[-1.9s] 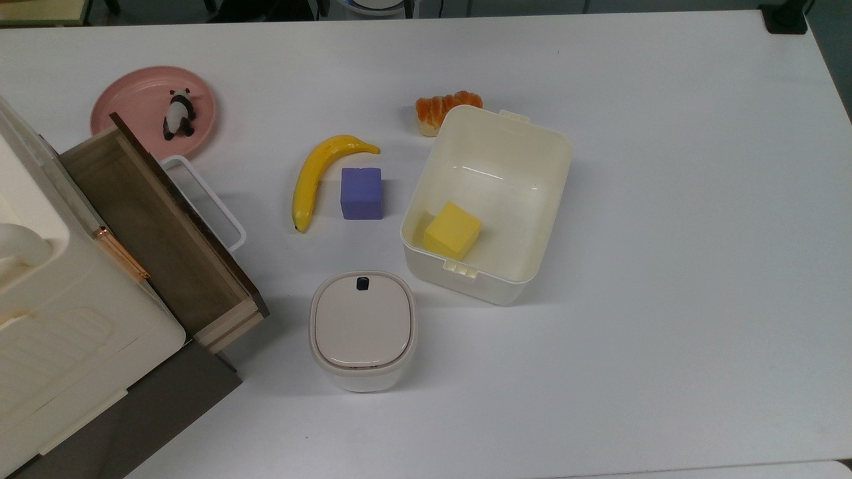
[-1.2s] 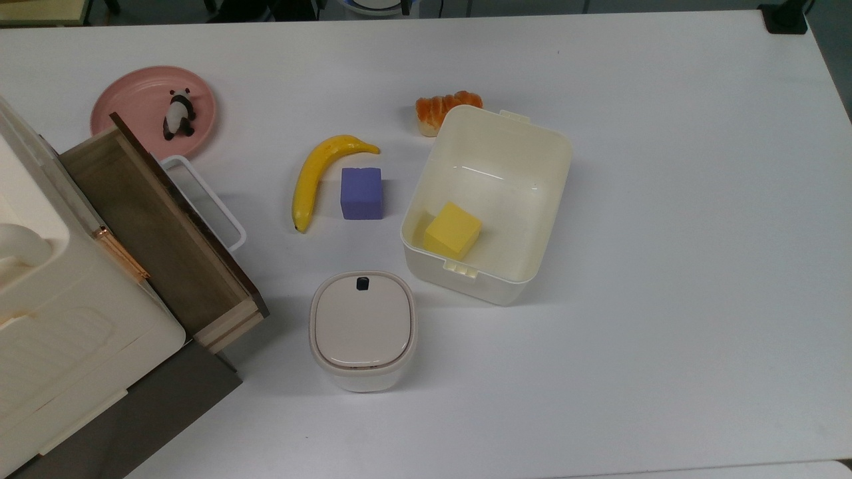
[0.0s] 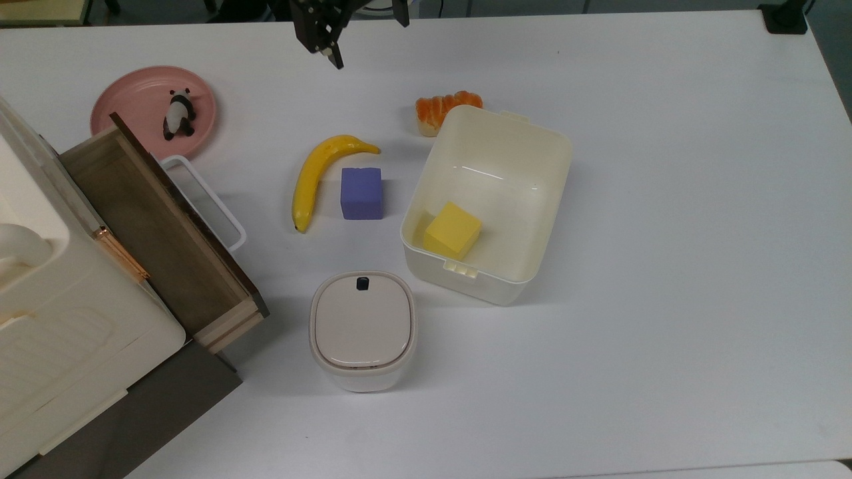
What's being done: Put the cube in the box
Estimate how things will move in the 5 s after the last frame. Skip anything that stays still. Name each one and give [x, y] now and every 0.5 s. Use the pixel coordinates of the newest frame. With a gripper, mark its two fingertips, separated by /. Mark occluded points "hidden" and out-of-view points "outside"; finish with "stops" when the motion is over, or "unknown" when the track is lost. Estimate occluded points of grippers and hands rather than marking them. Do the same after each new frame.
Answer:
gripper: [338, 61]/[398, 24] [332, 83]/[378, 39] [364, 149]/[399, 105] [370, 171]/[402, 126] [367, 177]/[394, 130] [353, 177]/[384, 130] [362, 185]/[393, 139] [363, 186]/[395, 139] [354, 192]/[381, 144] [352, 198]/[374, 150] [347, 216]/[365, 168]

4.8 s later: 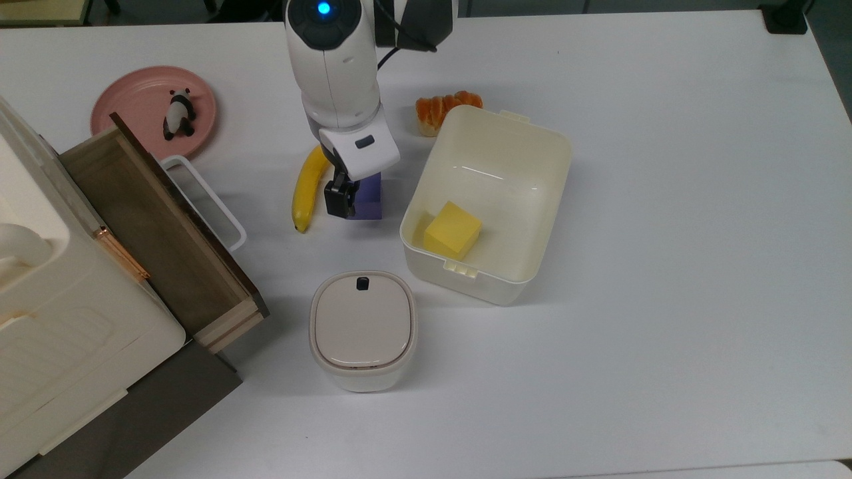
purple cube: [361, 193] [361, 193] [361, 193] [362, 197] [362, 198] [360, 195] [359, 191] [374, 189] [440, 181] [485, 197] [485, 251]
gripper: [349, 213]/[369, 164] [346, 218]/[362, 170] [345, 220]/[360, 173] [346, 214]/[353, 184] [346, 214]/[353, 186] [344, 213]/[351, 185] [342, 204]/[350, 175] [352, 202]/[361, 173] [409, 196]/[414, 167] [471, 188]/[470, 156] [471, 191]/[469, 143]

